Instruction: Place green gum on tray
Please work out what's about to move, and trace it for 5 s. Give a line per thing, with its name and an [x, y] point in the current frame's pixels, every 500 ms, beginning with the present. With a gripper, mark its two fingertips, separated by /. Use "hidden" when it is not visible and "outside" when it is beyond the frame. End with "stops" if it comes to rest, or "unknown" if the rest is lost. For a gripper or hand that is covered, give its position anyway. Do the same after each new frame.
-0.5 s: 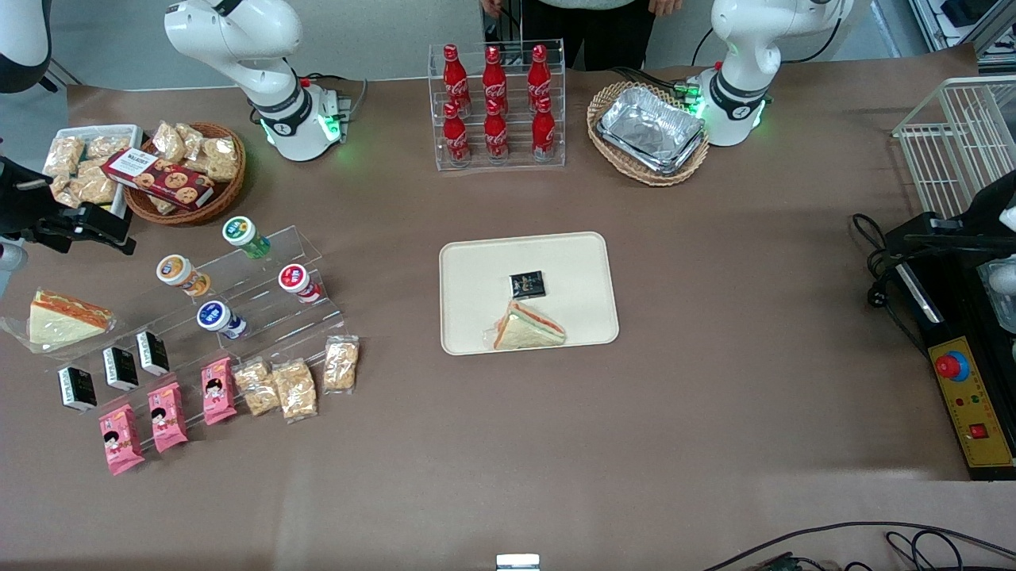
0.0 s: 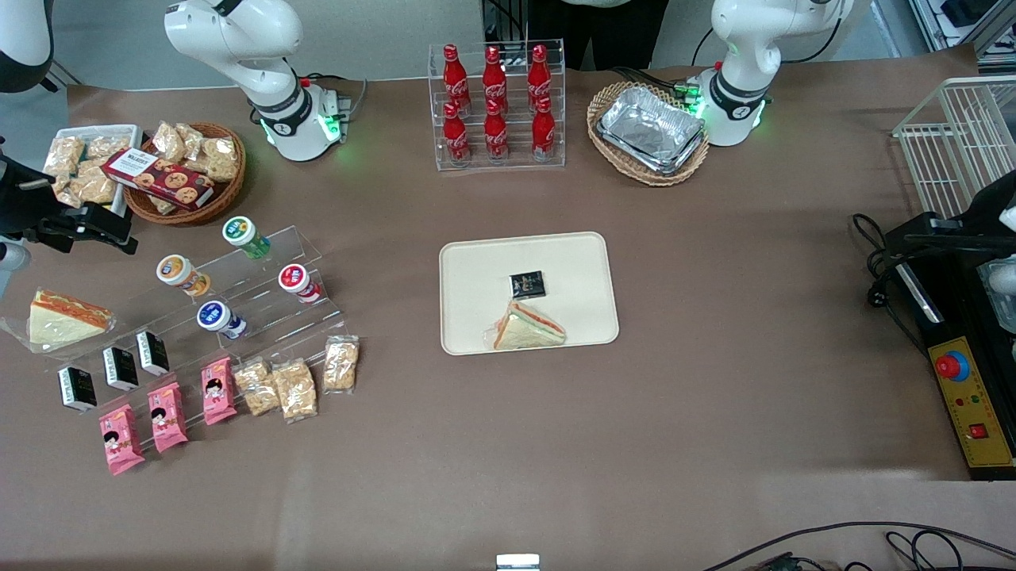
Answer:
gripper: [75, 247]/[134, 248] [79, 235]/[137, 236] [92, 184]/[149, 184] [111, 151]/[165, 152] [135, 166]/[187, 167] [171, 199]/[218, 201] [198, 219]/[242, 220] [212, 229]/[256, 230] [220, 233]/[262, 234] [230, 233]/[262, 234] [232, 236]/[258, 237]

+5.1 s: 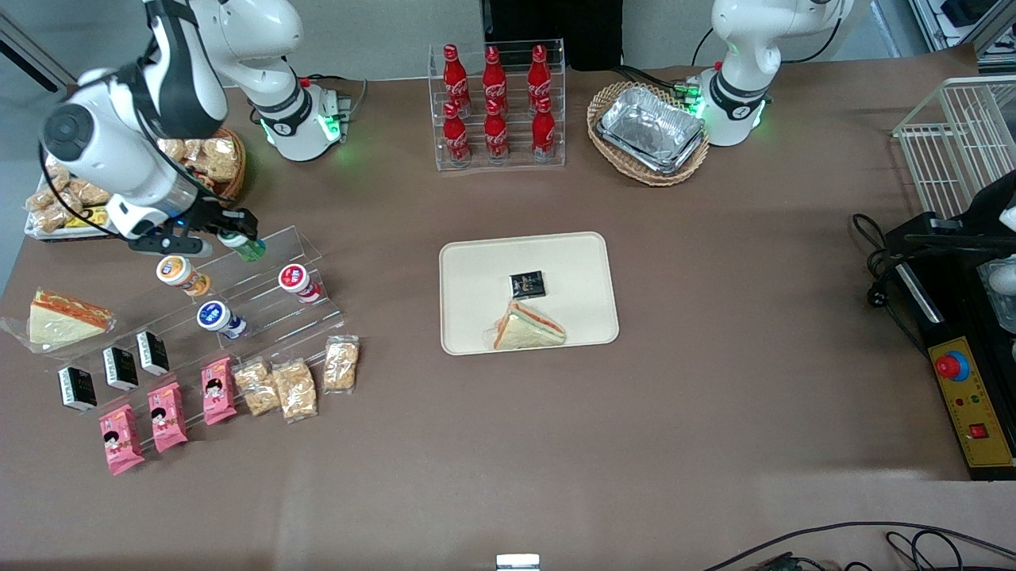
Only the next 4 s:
green gum bottle with white lid: [243, 243] [289, 237] [335, 232] [364, 228] hidden hidden hidden hidden [467, 265]
gripper: [227, 235]/[253, 236] [185, 185]/[216, 185] [283, 168]/[316, 170] [386, 247]/[415, 249] [453, 262]/[479, 262] [457, 263]/[482, 262] [449, 263]/[488, 262] [370, 263]/[420, 265] [171, 323]/[225, 331]

